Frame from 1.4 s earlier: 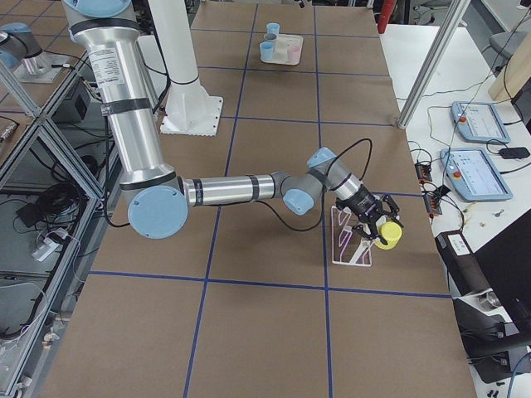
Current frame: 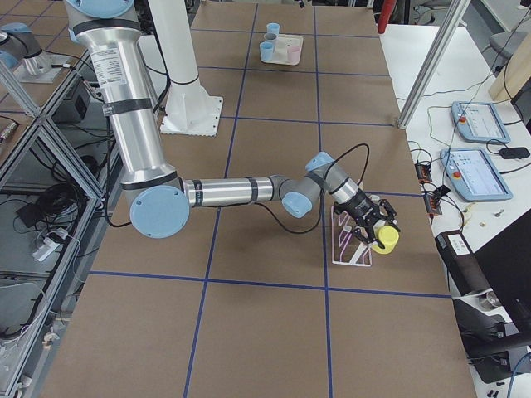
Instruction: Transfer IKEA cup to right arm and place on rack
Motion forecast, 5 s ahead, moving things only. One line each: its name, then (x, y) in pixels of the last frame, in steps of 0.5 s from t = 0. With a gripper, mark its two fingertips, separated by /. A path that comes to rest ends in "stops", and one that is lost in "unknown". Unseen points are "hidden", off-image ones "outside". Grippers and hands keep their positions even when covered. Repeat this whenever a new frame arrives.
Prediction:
yellow cup: (385, 239) (383, 240) (380, 242) (377, 242) (370, 232) (362, 222) stops
white wire cup rack: (352, 230) (352, 230) (352, 230) (351, 228) (345, 219) (340, 209) stops
white cup: (373, 221) (373, 221) (373, 221) (372, 220) (365, 211) (358, 202) stops
robot's left gripper: (310, 2)/(303, 8) (310, 2)/(303, 8) (310, 2)/(303, 8) (310, 2)/(303, 8) (310, 1)/(303, 7) (310, 2)/(304, 7) (310, 3)/(304, 9) (306, 21)/(302, 27) (301, 34)/(298, 41) (297, 42)/(295, 48) (296, 47)/(295, 49)
robot's right gripper: (384, 247)/(397, 233) (380, 247)/(398, 228) (381, 243)/(400, 222) (382, 223)/(400, 202) (359, 195)/(383, 185) (342, 157)/(363, 162) (336, 132)/(355, 141) (316, 102)/(333, 113) (308, 91)/(325, 103) stops

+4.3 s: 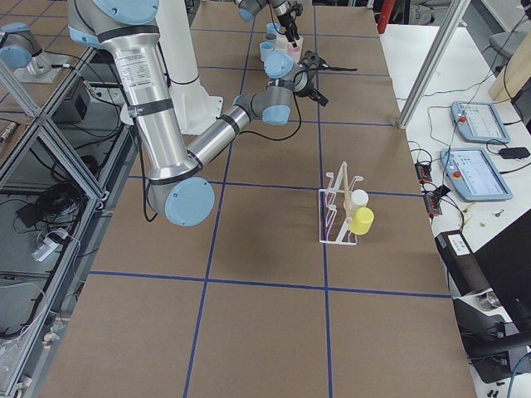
pink cup: (294, 53) (294, 52) (294, 51) (296, 43) (299, 32) (293, 35) (283, 44) (283, 48) (283, 50) stops
robot's left gripper: (298, 40)/(295, 47) (296, 46)/(295, 49) (296, 46)/(296, 47) (302, 32)/(302, 33) (303, 26)/(303, 26) (292, 36)/(292, 36) (286, 46)/(286, 46) (287, 49)/(287, 49) (287, 51)/(287, 50) (288, 53)/(288, 53) (287, 55)/(287, 55)
robot's right gripper: (307, 91)/(324, 103) (307, 92)/(324, 104) (307, 93)/(324, 105) (302, 91)/(318, 102) (291, 82)/(308, 90) (284, 78)/(302, 85) (280, 71)/(298, 77) (275, 66)/(293, 72) (274, 64)/(292, 70) stops

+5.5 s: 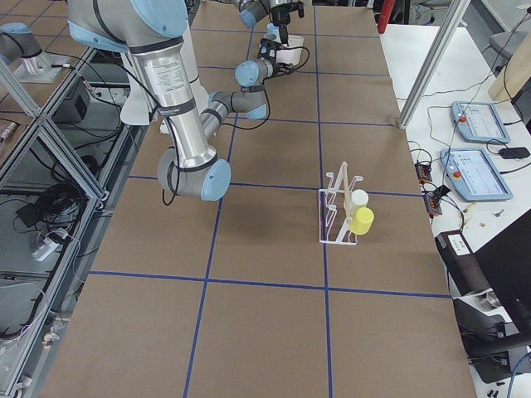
pink cup: (284, 56) (286, 57) (302, 67) (318, 77) (336, 90) (360, 115) (383, 139) (391, 158) (376, 168) (368, 172) (365, 173)
robot's left gripper: (287, 56)/(287, 55) (287, 55)/(286, 53) (297, 46)/(295, 41) (311, 25)/(306, 29) outside/(309, 8) outside/(305, 1) stops
robot's right gripper: (275, 60)/(292, 66) (278, 61)/(292, 66) (285, 66)/(299, 70) (301, 78)/(314, 79) (332, 94)/(348, 89) (370, 114)/(387, 101) (397, 146)/(413, 132) (386, 171)/(401, 157) (372, 178)/(386, 165) (363, 180)/(376, 167) (360, 182)/(373, 169)

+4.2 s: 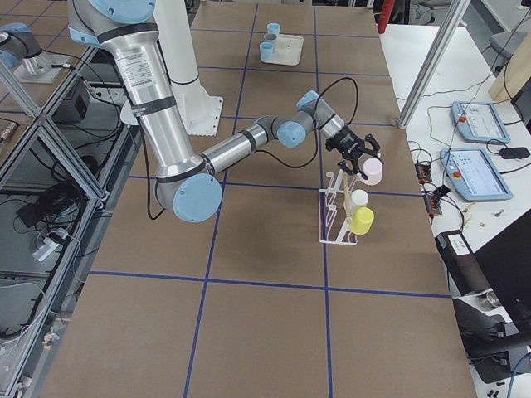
pink cup: (371, 171) (367, 172) (363, 174) (360, 175) (358, 179) (357, 182) stops
robot's left gripper: outside/(302, 2) outside/(302, 2) outside/(302, 2) outside/(302, 2) outside/(302, 2) outside/(302, 2) outside/(302, 2) outside/(301, 4) outside/(292, 4) outside/(284, 9) (287, 6)/(280, 14)
robot's right gripper: (368, 179)/(382, 166) (362, 180)/(375, 167) (359, 183)/(372, 170) (357, 183)/(369, 170) (353, 184)/(370, 166) (355, 167)/(372, 148) (344, 137)/(364, 122) (324, 101)/(342, 101) (299, 88)/(315, 94) (289, 76)/(306, 81) (285, 70)/(301, 76)

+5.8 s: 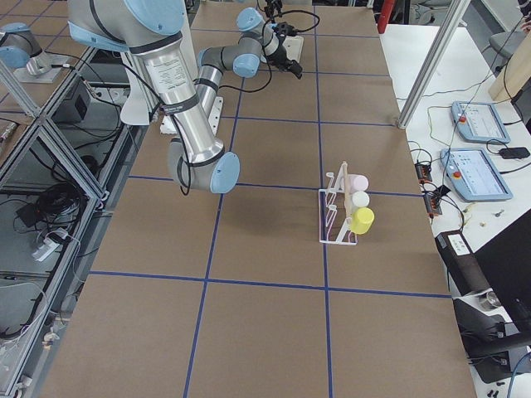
light blue cup: hidden hidden hidden hidden hidden hidden (304, 12) (300, 12) (293, 20) (289, 25) (288, 27)
robot's left gripper: (281, 18)/(274, 24) (279, 22)/(275, 26) (279, 24)/(276, 27) (279, 27)/(278, 28) (280, 29)/(280, 29) (294, 19)/(293, 19) (308, 5)/(308, 5) (303, 5)/(303, 5) (296, 18)/(296, 18) (294, 21)/(294, 21) (293, 22)/(293, 22)
robot's right gripper: (284, 71)/(300, 77) (284, 71)/(300, 77) (284, 72)/(300, 78) (285, 72)/(300, 78) (286, 74)/(301, 79) (284, 77)/(299, 82) (283, 82)/(298, 88) (283, 80)/(298, 84) (304, 78)/(319, 81) (315, 74)/(332, 77) (290, 63)/(307, 71)

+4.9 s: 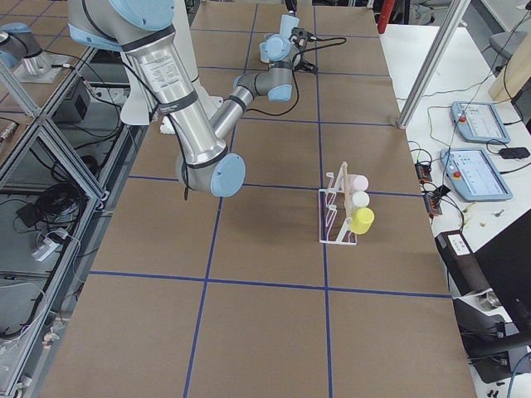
light blue cup: (289, 27) (286, 30) (283, 34) (281, 38) (280, 41) (280, 44) (280, 47) (280, 49) stops
robot's left gripper: (293, 22)/(293, 22) (291, 24)/(291, 24) (287, 31)/(287, 30) (285, 33)/(285, 33) (284, 38)/(284, 38) (284, 40)/(284, 40) (284, 44)/(284, 44) (284, 45)/(284, 45) (284, 47)/(284, 47) stops
robot's right gripper: (296, 64)/(313, 71) (279, 68)/(297, 76) (275, 68)/(294, 72) (268, 66)/(286, 70) (265, 62)/(283, 66) (265, 60)/(284, 64) stops

